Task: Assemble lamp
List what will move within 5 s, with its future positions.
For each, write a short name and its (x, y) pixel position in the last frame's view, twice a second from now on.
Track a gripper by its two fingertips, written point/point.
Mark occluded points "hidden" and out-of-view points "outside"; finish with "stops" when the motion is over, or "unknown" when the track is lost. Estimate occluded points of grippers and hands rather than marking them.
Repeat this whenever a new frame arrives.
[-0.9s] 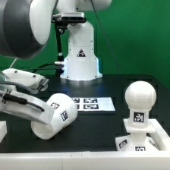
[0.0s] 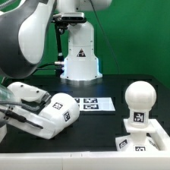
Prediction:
white lamp shade: (57, 116) (54, 115) (56, 116) (54, 115) (61, 115) (76, 80) (83, 75) (94, 69) (125, 64) (149, 68) (148, 63)
white lamp bulb: (140, 102) (140, 102) (140, 102) (140, 102) (140, 102) (140, 102) (140, 102) (140, 102) (140, 102) (140, 100) (139, 98)
white lamp base: (139, 141) (139, 141) (139, 141) (139, 141) (139, 141) (139, 141) (139, 141) (139, 141) (139, 141) (139, 138) (138, 136)
gripper: (21, 118)/(42, 127) (22, 117)/(43, 127) (28, 117)/(44, 131) (32, 121)/(39, 127) (38, 119)/(39, 120) (51, 82)/(53, 83) (54, 81)/(56, 81) (61, 63)/(64, 63) (99, 46)/(101, 46) (125, 51)/(128, 51) (123, 50)/(126, 50)

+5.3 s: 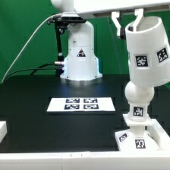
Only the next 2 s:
white lamp shade: (149, 52) (143, 57) (141, 75) (139, 92) (137, 103)
gripper: (126, 37)/(129, 37) (123, 41)/(125, 41) (131, 57)/(134, 57) (127, 67)/(132, 67) (113, 66)/(146, 68)

